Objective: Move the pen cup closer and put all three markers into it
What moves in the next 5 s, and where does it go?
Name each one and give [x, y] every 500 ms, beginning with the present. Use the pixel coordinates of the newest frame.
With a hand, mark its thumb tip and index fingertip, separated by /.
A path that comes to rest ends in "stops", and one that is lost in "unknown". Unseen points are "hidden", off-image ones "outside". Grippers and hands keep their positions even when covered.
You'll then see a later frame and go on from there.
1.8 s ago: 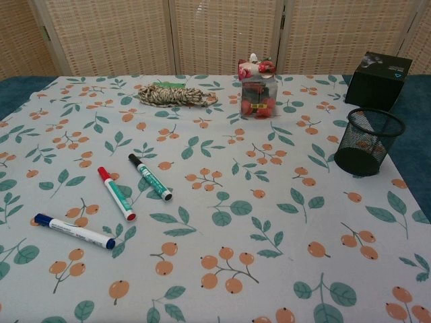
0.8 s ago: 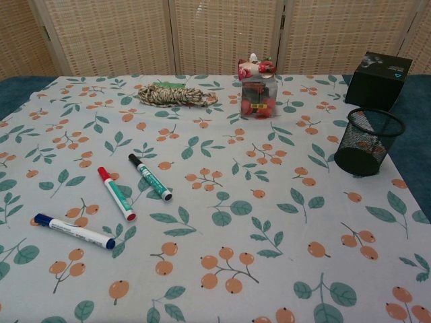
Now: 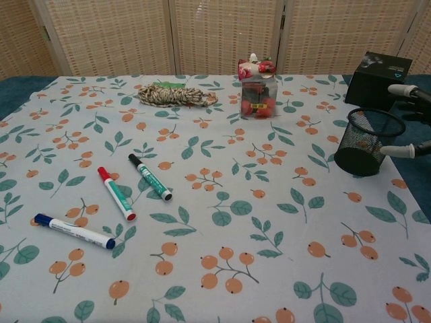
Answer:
black mesh pen cup: [366, 141] [351, 137] [307, 137] [244, 143] [200, 150] [187, 153] stops
left robot hand: outside outside outside outside outside outside outside outside outside [36, 201]/[51, 170] [58, 194]/[68, 177]
right robot hand: [382, 150]/[389, 89] [356, 142]/[357, 93] [303, 143]/[303, 96] [236, 150]/[236, 103] [191, 158]/[191, 111] [201, 144]/[200, 75] outside outside outside outside outside

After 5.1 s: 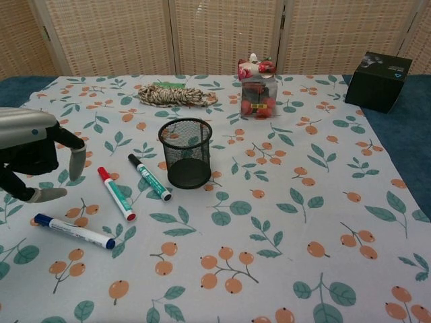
blue-capped marker: [75, 231] [75, 231] [75, 231] [75, 231] [74, 233] [69, 206] [94, 115] [164, 65] [211, 85] [221, 99] [211, 91]
left robot hand: [65, 192]/[73, 179] [69, 219]/[82, 205] [68, 236]/[88, 221] [74, 241]/[94, 227] [78, 242]/[91, 231] [77, 215]/[84, 202] [104, 115]/[103, 98] [174, 59]/[170, 46] [220, 79]/[215, 67] [230, 94]/[225, 82] [220, 85]/[213, 72]

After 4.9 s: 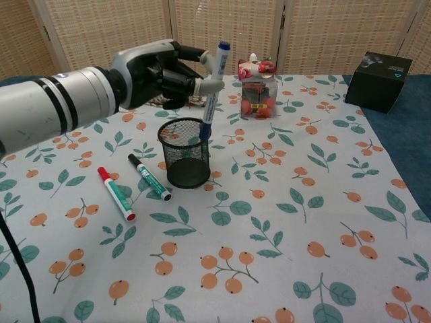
blue-capped marker: [214, 91] [198, 90] [187, 134] [190, 139] [193, 143] stops
red-capped marker: [116, 194] [116, 194] [116, 194] [116, 194] [116, 194] [116, 194] [116, 194] [116, 194] [116, 194] [110, 179] [107, 143]
left robot hand: [223, 85]/[216, 72] [206, 83]/[201, 71] [201, 113]/[209, 67] [132, 182]/[153, 145] [104, 216]/[127, 196] [120, 211]/[140, 199] [127, 209]/[145, 202] [123, 212]/[139, 206] [123, 218]/[136, 211] [121, 202]/[131, 191] [118, 157]/[125, 141]

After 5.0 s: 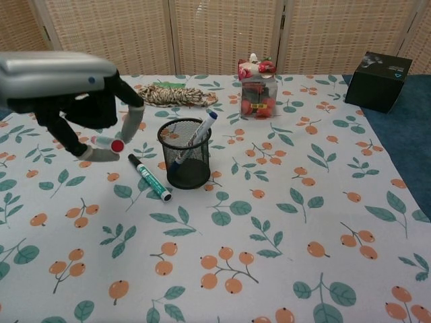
red-capped marker: [107, 143] [148, 61] [212, 84] [206, 100] [196, 132] [192, 144] [192, 144] [192, 144] [192, 144] [193, 144] [198, 144]
left robot hand: [118, 157]/[125, 141] [162, 36]/[159, 17] [230, 54]/[225, 38] [220, 75]/[218, 53] [202, 107]/[214, 59] [122, 163]/[158, 106] [59, 199]/[111, 153] [77, 198]/[117, 170] [110, 196]/[139, 175] [128, 195]/[154, 177] [142, 197]/[166, 182]

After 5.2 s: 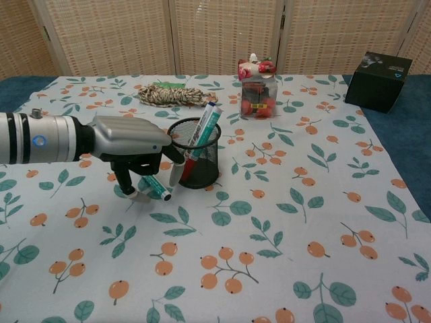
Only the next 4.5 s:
black-capped marker: [150, 177] [150, 177] [150, 178] [144, 177] [130, 149] [130, 100] [176, 81] [196, 83] [194, 113] [209, 133]
left robot hand: [148, 200]/[172, 185] [147, 190]/[170, 183] [153, 201]/[169, 190] [154, 201]/[161, 187] [147, 170]/[141, 151] [153, 106]/[131, 81] [204, 67]/[174, 45] [224, 63]/[194, 45] [220, 92]/[192, 76] [180, 92]/[189, 46]

